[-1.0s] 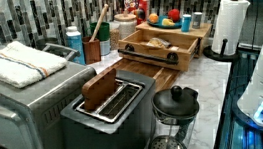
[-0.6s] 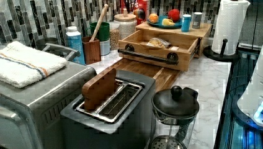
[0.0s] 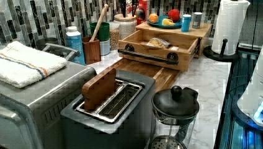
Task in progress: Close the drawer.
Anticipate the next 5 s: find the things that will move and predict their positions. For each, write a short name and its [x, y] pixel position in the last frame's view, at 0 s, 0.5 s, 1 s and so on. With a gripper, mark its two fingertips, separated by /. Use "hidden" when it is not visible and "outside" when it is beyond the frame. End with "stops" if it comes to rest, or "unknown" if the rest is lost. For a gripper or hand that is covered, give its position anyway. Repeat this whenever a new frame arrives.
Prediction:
wooden drawer with black handle: [158, 50] [158, 50] [158, 50] [158, 50] [158, 50] [158, 50] [158, 50] [161, 47] [166, 43] [170, 39] [171, 39]
black robot gripper: [125, 17]/[133, 16] [124, 26]/[140, 23] [123, 37]/[131, 35] [119, 45]/[121, 44] [127, 58]/[128, 57] [135, 66]/[136, 65] [141, 67]/[141, 65] [146, 62]/[146, 61] [148, 56]/[148, 55] [152, 51]/[153, 50] [153, 50]/[154, 48]

